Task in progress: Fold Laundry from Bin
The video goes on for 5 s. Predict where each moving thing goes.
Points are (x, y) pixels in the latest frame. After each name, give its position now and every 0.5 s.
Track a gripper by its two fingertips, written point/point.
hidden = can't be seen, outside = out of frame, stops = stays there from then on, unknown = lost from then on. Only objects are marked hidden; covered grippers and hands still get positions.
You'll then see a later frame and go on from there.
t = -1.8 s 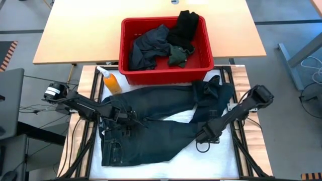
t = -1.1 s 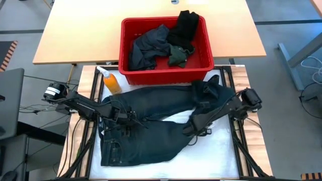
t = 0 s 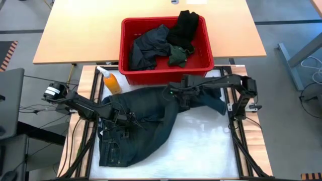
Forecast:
robot's right gripper: (184, 94)/(185, 89) (187, 113)/(191, 108) (202, 136)/(206, 130) (208, 128)/(212, 124) (209, 118)/(214, 115) (199, 110)/(199, 110) (186, 91)/(186, 91) (192, 111)/(193, 109) (202, 127)/(206, 124) (201, 133)/(209, 127) (201, 127)/(210, 122)

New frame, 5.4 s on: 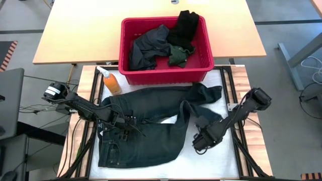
robot's left gripper: (134, 126)/(134, 130) (134, 125)/(133, 130) (134, 125)/(133, 130) (133, 125)/(133, 130) (133, 125)/(133, 130) (137, 126)/(136, 131) (150, 134)/(148, 139) (174, 134)/(172, 139) (184, 134)/(182, 138) (182, 134)/(181, 139) (181, 134)/(179, 138)
robot's right gripper: (206, 125)/(207, 125) (202, 137)/(203, 137) (197, 126)/(197, 126) (205, 116)/(206, 115) (197, 114)/(201, 112) (195, 113)/(196, 110) (203, 141)/(206, 137) (216, 161)/(217, 158) (211, 151)/(213, 148) (195, 143)/(197, 141) (205, 125)/(205, 125)

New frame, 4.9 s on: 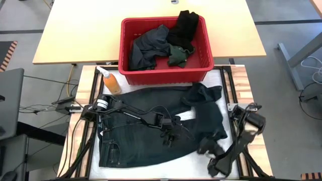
robot's left gripper: (180, 134)/(179, 139) (178, 138)/(176, 143) (172, 149)/(170, 153) (190, 132)/(189, 137) (201, 127)/(199, 134) (203, 124)/(202, 133) (204, 125)/(204, 128) (211, 119)/(211, 119) (218, 120)/(218, 120) (210, 117)/(210, 117) (209, 92)/(209, 92)
robot's right gripper: (200, 130)/(200, 130) (209, 120)/(209, 120) (214, 131)/(214, 131) (214, 133)/(214, 133) (216, 134)/(216, 134) (215, 136)/(216, 135) (215, 135)/(216, 134) (212, 141)/(212, 140) (204, 140)/(204, 140) (203, 132)/(203, 131) (208, 141)/(208, 140)

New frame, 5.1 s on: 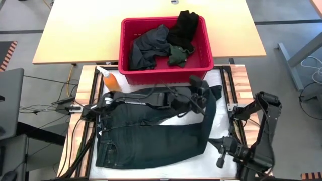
robot's left gripper: (209, 87)/(209, 87) (214, 83)/(214, 83) (208, 89)/(208, 93) (164, 91)/(163, 96) (134, 124)/(134, 129) (122, 156)/(121, 160) (119, 164)/(117, 168) (123, 162)/(120, 169) (125, 167)/(120, 176) (128, 164)/(124, 173) (127, 164)/(122, 172)
robot's right gripper: (207, 139)/(207, 138) (202, 128)/(202, 127) (199, 116)/(200, 116) (212, 108)/(212, 108) (210, 103)/(210, 102) (211, 106)/(212, 105) (206, 122)/(205, 118) (201, 130)/(198, 128) (203, 131)/(197, 127) (203, 131)/(196, 129) (208, 131)/(201, 128)

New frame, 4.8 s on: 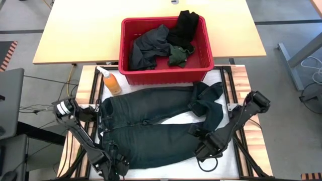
dark blue jeans: (156, 125) (156, 125) (156, 124) (156, 124) (158, 123) (160, 127) (155, 118) stops
robot's left gripper: (128, 164)/(123, 172) (126, 163)/(123, 170) (125, 166)/(124, 168) (127, 162)/(127, 162) (120, 147)/(120, 147) (112, 155)/(112, 155) (109, 122)/(109, 122) (110, 117)/(110, 118) (110, 115)/(110, 119) (128, 119)/(128, 124) (131, 134)/(130, 139)
robot's right gripper: (203, 132)/(196, 129) (211, 130)/(203, 128) (214, 126)/(209, 124) (215, 126)/(215, 125) (217, 121)/(218, 121) (218, 131)/(218, 130) (206, 90)/(206, 89) (204, 85)/(205, 85) (204, 87)/(206, 86) (205, 86)/(209, 84) (195, 119)/(197, 116)

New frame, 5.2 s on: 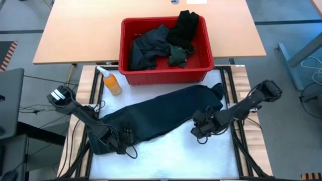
dark blue jeans: (153, 117) (151, 119) (150, 120) (148, 122) (147, 124) stops
robot's left gripper: (130, 135)/(129, 140) (126, 140)/(126, 145) (121, 141)/(121, 145) (111, 148)/(111, 152) (106, 151)/(106, 156) (102, 154)/(103, 159) (103, 154)/(104, 159) (107, 155)/(107, 160) (106, 158)/(106, 163) (114, 145)/(112, 151) (132, 135)/(132, 141)
robot's right gripper: (193, 121)/(195, 118) (193, 108)/(193, 107) (212, 95)/(212, 95) (210, 95)/(210, 95) (206, 79)/(206, 79) (207, 66)/(207, 66) (206, 94)/(207, 93) (210, 95)/(208, 89) (214, 93)/(213, 86) (217, 94)/(215, 87) (222, 92)/(220, 85)

